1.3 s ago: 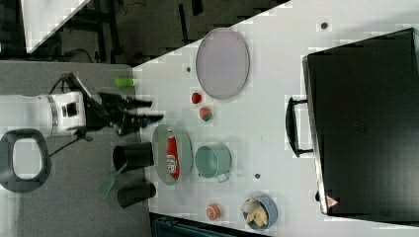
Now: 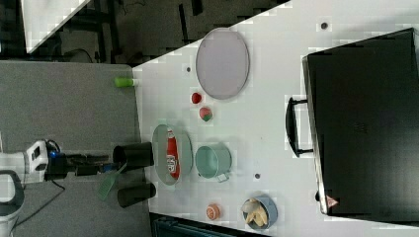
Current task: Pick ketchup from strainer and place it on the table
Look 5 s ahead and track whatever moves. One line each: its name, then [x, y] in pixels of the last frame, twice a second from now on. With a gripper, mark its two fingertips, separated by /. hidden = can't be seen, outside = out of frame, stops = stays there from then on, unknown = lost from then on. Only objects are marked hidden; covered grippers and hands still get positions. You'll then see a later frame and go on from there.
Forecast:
red ketchup bottle: [173, 156] [173, 156] [173, 156] [173, 156] [173, 154] [170, 152] [157, 153] [139, 139] [120, 124] [168, 90] [198, 92]
black robot gripper: [112, 168]/[108, 158] [133, 170]/[129, 163] [154, 171]/[149, 167] [173, 172]/[168, 171] [177, 169]/[173, 167] [178, 167]/[173, 165] [167, 170]/[162, 167] [148, 159]/[142, 154] [129, 145]/[122, 139] [174, 117]/[161, 105] [202, 118]/[189, 105]

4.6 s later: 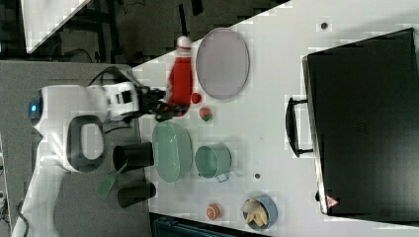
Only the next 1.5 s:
red ketchup bottle: [181, 81] [204, 96] [228, 112] [252, 127]
black robot gripper: [187, 109]/[172, 96] [208, 122]/[196, 109] [229, 136]/[220, 122] [250, 149]/[243, 136]

